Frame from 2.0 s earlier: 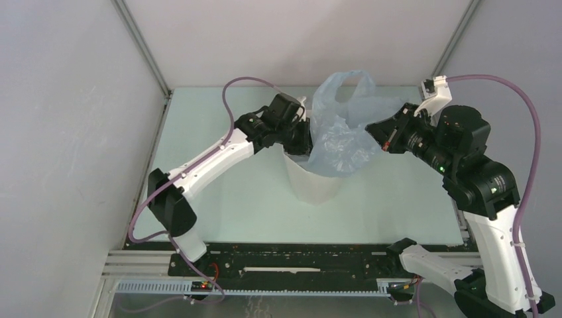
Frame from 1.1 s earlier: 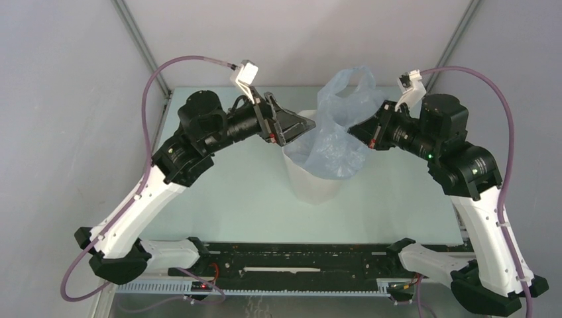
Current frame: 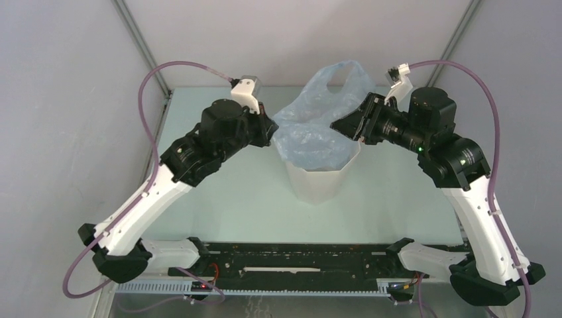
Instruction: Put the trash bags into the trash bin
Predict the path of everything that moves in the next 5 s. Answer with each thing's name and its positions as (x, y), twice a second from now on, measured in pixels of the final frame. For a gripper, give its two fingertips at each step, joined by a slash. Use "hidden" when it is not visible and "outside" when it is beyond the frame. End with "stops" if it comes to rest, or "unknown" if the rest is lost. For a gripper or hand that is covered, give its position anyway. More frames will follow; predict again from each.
translucent blue trash bag: (322, 123) (327, 120) (324, 119) (321, 125) (321, 126) (322, 124) (322, 124) (320, 128) (320, 134) stops
robot's left gripper: (277, 124)/(277, 124) (280, 125)/(280, 125) (277, 119)/(277, 119) (292, 124)/(292, 124) (294, 126)/(294, 126) (295, 118)/(295, 118) (293, 117)/(293, 117) (292, 122)/(292, 122) (300, 125)/(300, 125) stops
robot's right gripper: (332, 124)/(341, 125) (368, 132)/(387, 136) (343, 139)/(358, 142) (309, 141)/(327, 141) (328, 140)/(348, 140) (328, 120)/(349, 123) (340, 111)/(349, 116) (316, 136)/(325, 138) (337, 130)/(355, 135) (311, 136)/(334, 136) (304, 138)/(325, 131)

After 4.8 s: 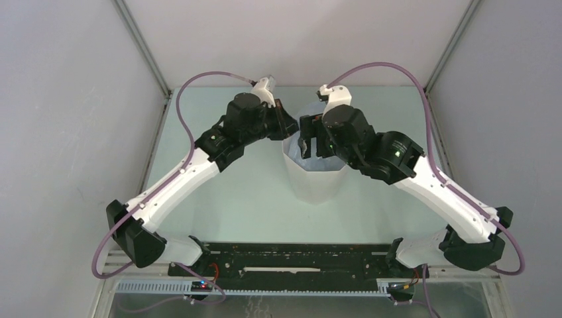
translucent blue trash bag: (321, 137) (323, 138) (326, 139) (329, 144) (330, 144) (325, 139) (320, 137) (316, 140) stops
robot's left gripper: (301, 125)/(301, 125) (284, 127)/(301, 128) (303, 83)/(324, 97) (327, 96)/(343, 110) (330, 101)/(337, 106) (289, 88)/(289, 88) (279, 105)/(279, 105) (276, 143)/(276, 143) (249, 135)/(249, 135) (242, 136)/(250, 124) (257, 144)/(262, 129)
robot's right gripper: (300, 141)/(327, 134) (323, 144)/(323, 144) (348, 145)/(348, 145) (352, 155)/(352, 155) (356, 154)/(356, 154) (369, 161)/(369, 161) (373, 165)/(373, 165) (350, 145)/(350, 145) (372, 139)/(372, 139) (366, 141)/(381, 160) (370, 151)/(380, 175)

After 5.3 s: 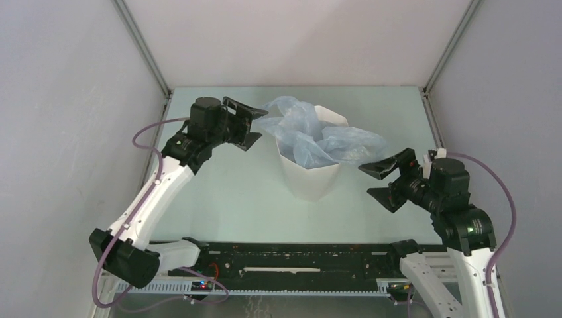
translucent blue trash bag: (316, 136) (315, 136) (314, 138) (312, 143) (313, 146) (315, 146) (319, 146) (321, 148) (322, 148) (321, 146) (319, 142)
robot's left gripper: (261, 133)/(266, 113) (260, 124)/(262, 115) (261, 118)/(261, 118) (256, 142)/(256, 142) (261, 154)/(261, 154) (241, 157)/(255, 148) (228, 126)/(249, 125) (263, 117)/(281, 126) (265, 127)/(280, 135) (267, 126)/(270, 127) (269, 121)/(270, 120)
robot's right gripper: (360, 166)/(368, 189) (346, 149)/(350, 167) (359, 158)/(359, 158) (354, 171)/(354, 171) (358, 169)/(358, 169) (363, 170)/(372, 175) (368, 183)/(386, 181) (372, 144)/(397, 128) (356, 146)/(371, 126) (356, 128)/(356, 128) (358, 117)/(358, 117)

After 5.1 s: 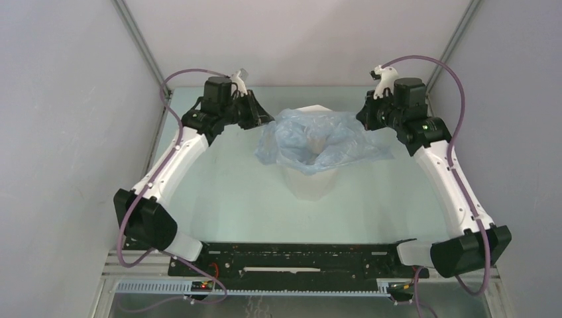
robot's left gripper: (272, 120)/(273, 120) (273, 112)/(273, 112) (273, 135)/(273, 135) (246, 133)/(263, 123) (253, 166)/(257, 146) (276, 174)/(274, 151) (275, 174)/(274, 159) (272, 176)/(272, 176) (272, 175)/(272, 175) (268, 180)/(270, 178) (255, 173)/(269, 160)
robot's right gripper: (359, 116)/(359, 116) (354, 111)/(354, 111) (350, 133)/(350, 133) (358, 123)/(378, 131) (378, 148)/(393, 169) (374, 153)/(373, 179) (354, 158)/(354, 169) (360, 178)/(360, 178) (351, 173)/(351, 173) (357, 173)/(364, 178) (357, 156)/(372, 169)

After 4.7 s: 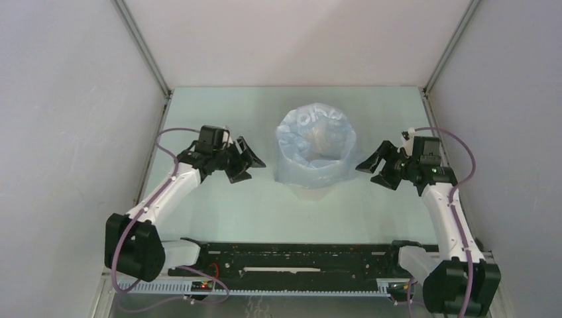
robot's left gripper: (252, 176)/(264, 166) (271, 176)/(276, 172) (277, 181)/(281, 178) (272, 180)/(278, 176) (275, 181)/(281, 177) (275, 184)/(281, 181) (274, 185)/(281, 181) (272, 186)/(280, 182) (271, 187)/(280, 182) stops
robot's right gripper: (358, 167)/(371, 179) (354, 164)/(361, 171) (355, 167)/(370, 178) (325, 118)/(350, 115) (300, 161)/(311, 158) (299, 156)/(316, 153) (309, 128)/(323, 127) (302, 146)/(315, 144) (299, 151)/(312, 150) (302, 160)/(318, 156) (298, 173)/(316, 168)

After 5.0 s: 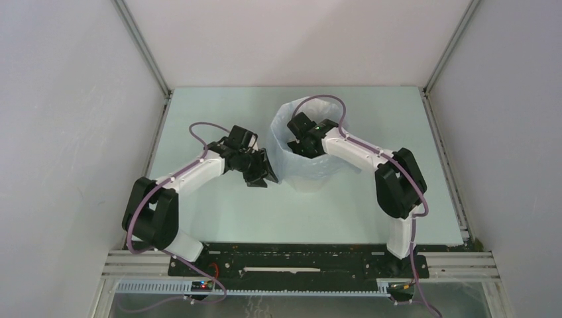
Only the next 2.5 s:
robot's left gripper: (268, 186)/(277, 181) (263, 183)/(277, 178) (262, 181)/(277, 176) (262, 188)/(278, 182) (255, 183)/(274, 177) (222, 161)/(244, 155)
robot's right gripper: (298, 173)/(316, 168) (296, 154)/(318, 148) (296, 156)/(316, 152) (295, 150)/(316, 147) (294, 131)/(317, 129) (340, 102)/(367, 102)

